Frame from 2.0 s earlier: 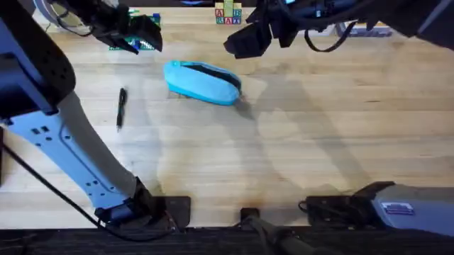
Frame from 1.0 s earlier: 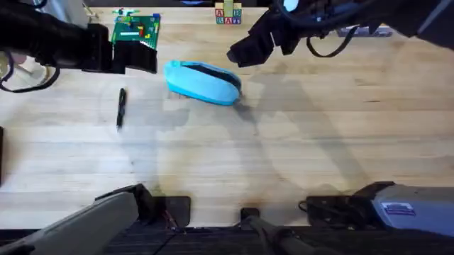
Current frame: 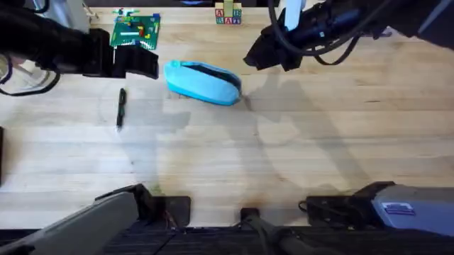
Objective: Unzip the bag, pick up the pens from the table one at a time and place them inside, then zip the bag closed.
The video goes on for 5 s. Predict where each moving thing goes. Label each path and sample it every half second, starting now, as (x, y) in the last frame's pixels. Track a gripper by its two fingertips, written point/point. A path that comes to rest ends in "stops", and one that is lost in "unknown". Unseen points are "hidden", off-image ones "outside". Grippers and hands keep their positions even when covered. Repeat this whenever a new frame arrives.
robot's right gripper: (244, 58)/(244, 58) (246, 65)/(246, 65) (245, 68)/(245, 68) (241, 67)/(241, 67) (237, 74)/(237, 74) (235, 77)/(235, 77) (227, 80)/(227, 80) (225, 85)/(225, 85) (219, 85)/(220, 84) (216, 97)/(222, 71) (216, 97)/(222, 71)

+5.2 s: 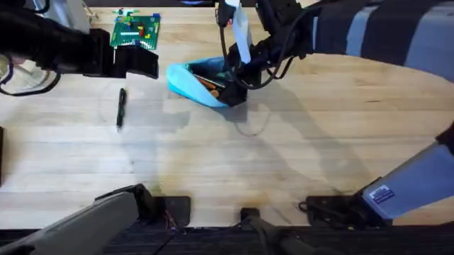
robot's left gripper: (121, 73)/(155, 72) (121, 73)/(155, 72) (121, 73)/(155, 72) (121, 73)/(155, 72) (121, 73)/(155, 72) (119, 74)/(154, 72) (77, 91)/(121, 80) (81, 110)/(118, 97) (95, 104)/(127, 99) (105, 106)/(132, 104) (113, 107)/(116, 107)
robot's right gripper: (216, 97)/(222, 71) (214, 77)/(222, 43) (225, 79)/(235, 43) (246, 84)/(263, 47) (265, 91)/(289, 60) (272, 97)/(296, 67) stops

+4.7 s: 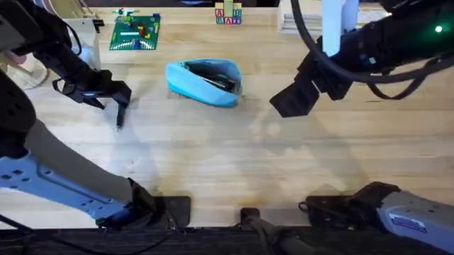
black pen: (121, 109) (115, 110) (109, 108) (101, 89) (99, 60) (125, 33) (195, 23) (200, 31) (205, 38) (209, 46) (209, 54)
robot's left gripper: (107, 107)/(126, 105) (114, 107)/(114, 107) (115, 107)/(115, 107) (105, 84)/(105, 84) (103, 54)/(103, 54) (129, 26)/(129, 26) (197, 21)/(197, 21) (203, 24)/(203, 24) (209, 34)/(209, 34) (213, 44)/(213, 44) (214, 51)/(214, 51)

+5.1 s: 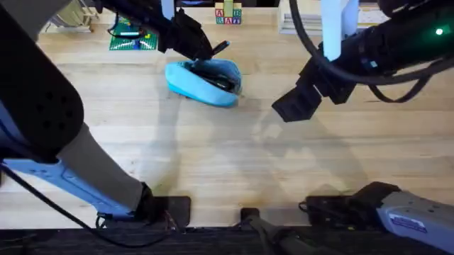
black pen: (209, 55) (208, 62) (208, 66) (207, 68) (206, 69) hidden hidden hidden hidden hidden hidden
robot's left gripper: (214, 52)/(214, 52) (214, 61)/(214, 61) (213, 64)/(213, 64) (213, 65)/(213, 65) (211, 67)/(211, 68) (209, 59)/(213, 78) (204, 41)/(214, 58) (190, 29)/(208, 41) (184, 30)/(205, 39) (178, 33)/(202, 40) (177, 33)/(202, 39)

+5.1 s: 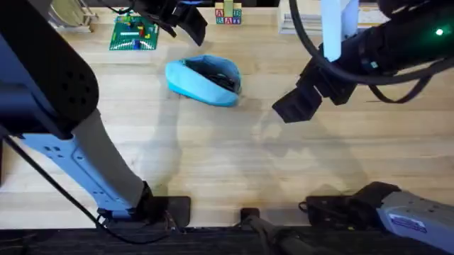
robot's left gripper: (177, 34)/(202, 39) (163, 8)/(193, 19) (129, 19)/(165, 32) (127, 57)/(160, 71) (122, 56)/(161, 77) (112, 54)/(156, 79) stops
robot's right gripper: (275, 103)/(300, 73) (275, 103)/(300, 73) (275, 103)/(300, 73) (275, 103)/(300, 73) (275, 103)/(300, 73) (275, 103)/(300, 73) (275, 103)/(300, 73) (275, 103)/(300, 73) (275, 103)/(300, 73) (275, 103)/(299, 73) (264, 80)/(294, 55)

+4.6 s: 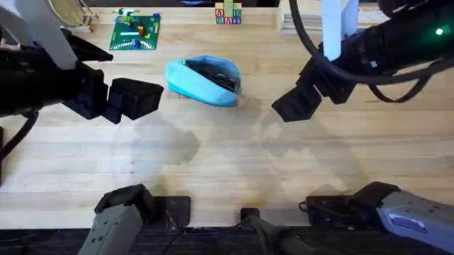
robot's right gripper: (275, 102)/(299, 72) (262, 75)/(293, 52) (240, 71)/(272, 58) (217, 61)/(251, 55) (197, 41)/(232, 47) (181, 35)/(215, 48) (178, 39)/(209, 57) (172, 42)/(201, 62) (165, 47)/(193, 67) (163, 49)/(191, 67) (160, 47)/(189, 66)

